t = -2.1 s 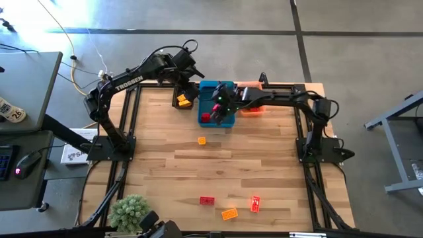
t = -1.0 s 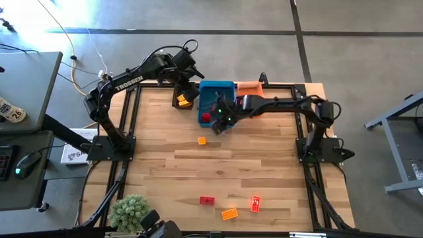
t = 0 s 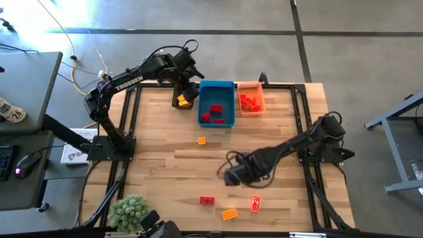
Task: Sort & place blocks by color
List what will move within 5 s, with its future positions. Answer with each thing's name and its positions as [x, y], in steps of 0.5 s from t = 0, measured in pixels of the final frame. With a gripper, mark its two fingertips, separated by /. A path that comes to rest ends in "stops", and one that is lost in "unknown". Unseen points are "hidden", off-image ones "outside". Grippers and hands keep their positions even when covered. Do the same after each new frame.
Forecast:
bright red block: [255, 204] hidden hidden hidden hidden hidden hidden hidden hidden hidden [244, 96]
robot's right gripper: [236, 182]/[246, 180] [246, 195]/[256, 193] [251, 201]/[261, 201] [251, 205]/[261, 205] [248, 205]/[257, 206] [245, 201]/[250, 201] [230, 174]/[235, 173] [230, 146]/[234, 145] [240, 125]/[244, 123] [249, 105]/[252, 102] [250, 91]/[254, 89]

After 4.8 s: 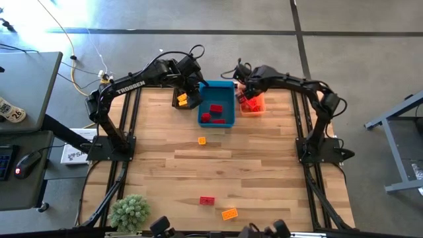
bright red block: [243, 98] [245, 94] [247, 93] hidden hidden hidden [251, 91] stops
robot's left gripper: [195, 89]/[198, 95] [195, 89]/[198, 95] [192, 85]/[196, 91] [189, 88]/[195, 94] [184, 98]/[188, 104] stops
robot's right gripper: [250, 95]/[253, 93] [250, 95]/[254, 93] [248, 94]/[254, 90] [247, 93]/[253, 88] [245, 108]/[250, 103] [243, 128]/[247, 122] [242, 153]/[245, 146] [237, 176]/[238, 167] [233, 192]/[233, 183] [230, 198]/[230, 188] [230, 210]/[229, 200]

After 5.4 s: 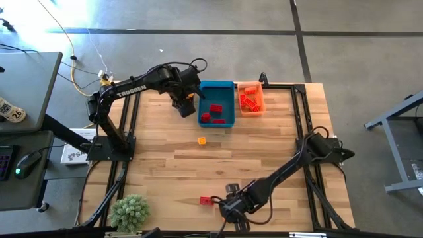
long orange block: hidden hidden hidden hidden hidden [217, 118] [227, 97] [232, 88] [230, 84] [224, 82] [221, 83]
robot's left gripper: [184, 97]/[187, 104] [185, 96]/[188, 103] [182, 93]/[186, 101] [179, 88]/[183, 95] [180, 90]/[183, 97] [185, 94]/[186, 100] [186, 93]/[187, 99] [185, 88]/[187, 95] [192, 91]/[194, 98] [212, 91]/[209, 99] [221, 85]/[217, 92]
robot's right gripper: [230, 217]/[228, 207] [231, 219]/[229, 210] [230, 216]/[229, 211] [226, 197]/[226, 192] [218, 170]/[219, 165] [216, 133]/[217, 128] [227, 100]/[228, 95] [233, 93]/[233, 88] [231, 89]/[232, 85] [222, 86]/[223, 82] [218, 89]/[220, 85]

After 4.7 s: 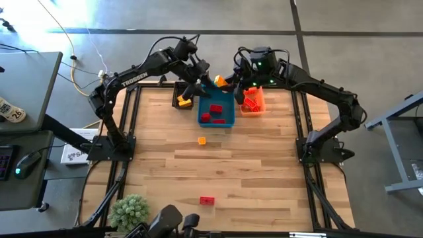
long orange block: [221, 83] [220, 83] [219, 84] [219, 85] [219, 86] [220, 86] [221, 85] [201, 80] hidden [181, 91] [180, 93]
robot's left gripper: [216, 90]/[212, 97] [221, 85]/[216, 93] [222, 83]/[218, 90] [223, 81]/[218, 88] [223, 81]/[218, 88] [222, 84]/[219, 88] [222, 82]/[220, 86] [205, 79]/[205, 84] [185, 81]/[187, 85] [183, 87]/[185, 90] [177, 86]/[182, 92]
robot's right gripper: [220, 88]/[221, 84] [218, 88]/[220, 85] [217, 93]/[220, 90] [218, 93]/[220, 90] [217, 91]/[219, 87] [217, 91]/[219, 88] [217, 93]/[223, 85] [222, 85]/[230, 77] [225, 85]/[232, 76] [226, 86]/[232, 77] [228, 89]/[234, 79]

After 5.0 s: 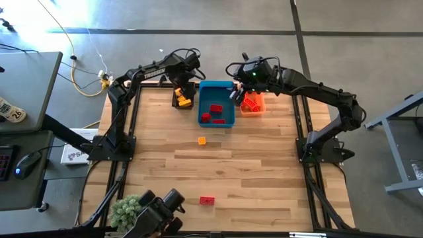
dark red block: [207, 201] [207, 201] [207, 201] [207, 201] [207, 201] [207, 201] [207, 201] [207, 196] [208, 172] [209, 149] [211, 125]
robot's left gripper: [177, 86]/[182, 92] [181, 88]/[187, 94] [179, 91]/[183, 98] [176, 99]/[180, 107] [178, 103]/[182, 112] [179, 105]/[182, 113] [179, 105]/[182, 113] [179, 104]/[182, 113] [179, 104]/[181, 112] [176, 99]/[179, 107] [176, 97]/[179, 105]
robot's right gripper: [228, 89]/[234, 79] [224, 102]/[227, 92] [211, 128]/[214, 118] [208, 173]/[209, 160] [208, 195]/[209, 182] [209, 205]/[209, 193] [205, 208]/[206, 195] [209, 201]/[210, 193] [209, 189]/[210, 184] [211, 164]/[211, 159] [215, 128]/[215, 123]

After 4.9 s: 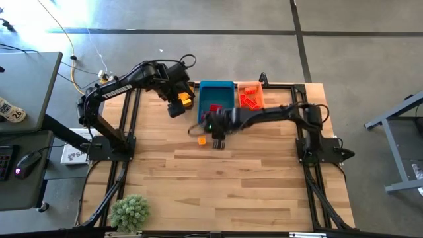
dark red block: [210, 130] [216, 105] [220, 91] [221, 97] [222, 99] stops
robot's left gripper: [176, 97]/[179, 105] [179, 97]/[182, 105] [188, 105]/[193, 112] [195, 120]/[198, 128] [198, 130]/[200, 138] [204, 134]/[204, 143] [203, 140]/[202, 148] [204, 135]/[204, 143] [203, 134]/[203, 142] stops
robot's right gripper: [214, 135]/[214, 131] [220, 106]/[221, 102] [221, 94]/[223, 91] [224, 100]/[225, 96] [227, 104]/[229, 98] [229, 104]/[233, 98] [232, 98]/[236, 92] stops

